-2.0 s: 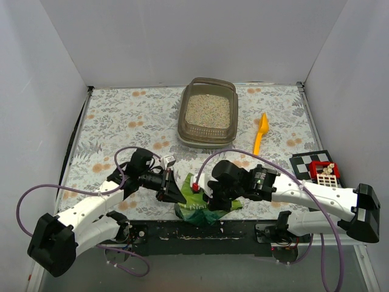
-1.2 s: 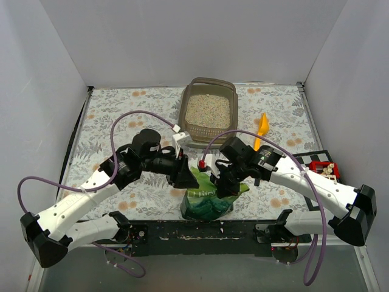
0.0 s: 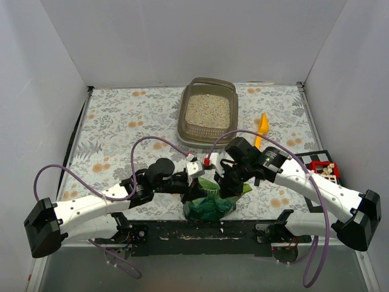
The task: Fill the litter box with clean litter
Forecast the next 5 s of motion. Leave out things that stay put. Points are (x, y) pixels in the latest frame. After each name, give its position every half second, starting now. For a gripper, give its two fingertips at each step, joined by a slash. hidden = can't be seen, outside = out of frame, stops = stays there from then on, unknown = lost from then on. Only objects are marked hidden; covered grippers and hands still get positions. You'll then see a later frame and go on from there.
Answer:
green litter bag: (212, 200) (196, 180) (193, 180) (192, 183) (192, 183) (191, 184) (194, 184) (199, 184) (204, 181) stops
robot's left gripper: (206, 193)/(206, 194) (194, 170)/(194, 171) (189, 178)/(189, 179) (188, 179)/(188, 180) (187, 178)/(187, 179) (187, 178)/(187, 179) (186, 179)/(186, 180) (190, 167)/(191, 168) (189, 169)/(191, 179) (196, 162)/(197, 174) (200, 172)/(200, 173)
robot's right gripper: (221, 197)/(221, 197) (209, 175)/(209, 175) (206, 180)/(208, 170) (215, 176)/(218, 153) (219, 182)/(220, 161) (214, 180)/(213, 160) (213, 178)/(213, 178) (220, 175)/(220, 175) (224, 186)/(224, 186) stops

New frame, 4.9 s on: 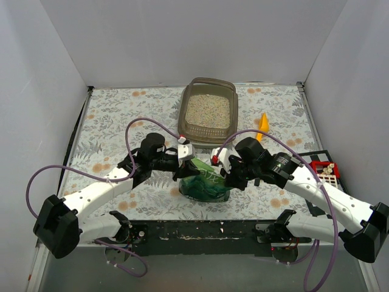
black bag clip: (260, 175) (260, 175) (260, 175) (260, 175) (259, 175) (259, 174) (259, 172) (258, 157) (255, 131) (243, 123) (227, 121)
robot's left gripper: (200, 173)/(200, 174) (196, 173)/(197, 175) (193, 174)/(194, 175) (194, 173)/(194, 174) (194, 174)/(194, 175) (194, 174)/(195, 175) (195, 174)/(195, 175) (193, 164)/(196, 171) (208, 126)/(214, 133) (212, 110)/(218, 112) (208, 107)/(214, 108)
robot's right gripper: (224, 185)/(224, 185) (232, 160)/(248, 144) (258, 160)/(272, 162) (261, 173)/(271, 177) (262, 170)/(269, 174) (261, 172)/(266, 175) (261, 169)/(261, 169) (268, 152)/(268, 152) (263, 124)/(263, 124) (249, 115)/(249, 115) (221, 121)/(221, 121)

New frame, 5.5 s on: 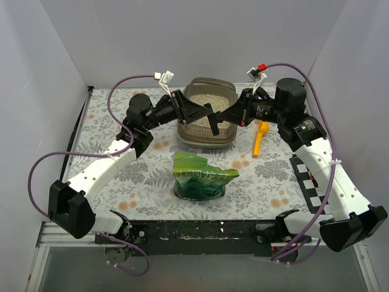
black bag clip: (213, 119) (209, 118) (208, 123) (206, 129) (205, 131) (205, 131) (207, 133) (219, 141) (227, 147) (225, 148) (219, 154)
robot's left gripper: (208, 109)/(211, 110) (207, 109)/(208, 109) (206, 114)/(206, 115) (203, 120)/(203, 120) (203, 121)/(203, 122) (204, 121)/(204, 121) (203, 122)/(204, 125) (194, 137)/(198, 146) (188, 159)/(192, 172) (189, 167)/(194, 178) (193, 172)/(193, 173)
robot's right gripper: (217, 115)/(217, 115) (214, 114)/(214, 114) (217, 119)/(222, 115) (224, 131)/(232, 121) (216, 131)/(221, 123) (209, 131)/(212, 124) (209, 128)/(209, 128) (224, 132)/(224, 132) (230, 145)/(230, 145) (227, 146)/(227, 146) (220, 157)/(220, 157)

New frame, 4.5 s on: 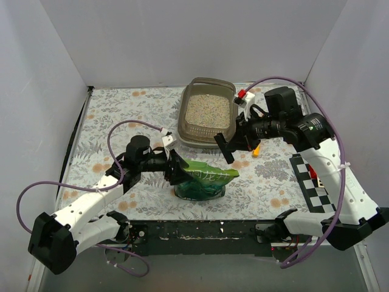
black bag clip: (226, 148) (219, 154) (213, 160) (212, 165) (212, 163) (213, 167) (215, 171) (217, 175) stops
robot's left gripper: (189, 167)/(193, 178) (193, 172)/(193, 173) (193, 172)/(193, 173) (193, 172)/(193, 173) (193, 171)/(193, 172) (193, 171)/(193, 172) (193, 172)/(193, 172) (193, 173)/(193, 174) (192, 175)/(192, 176) (192, 174)/(192, 175) (186, 151)/(199, 165)
robot's right gripper: (227, 146)/(227, 146) (220, 156)/(220, 156) (214, 158)/(214, 158) (213, 163)/(213, 163) (213, 160)/(213, 160) (214, 163)/(214, 163) (218, 171)/(218, 171) (218, 174)/(218, 174) (216, 178)/(216, 177) (215, 177)/(221, 157) (221, 147)/(241, 134)

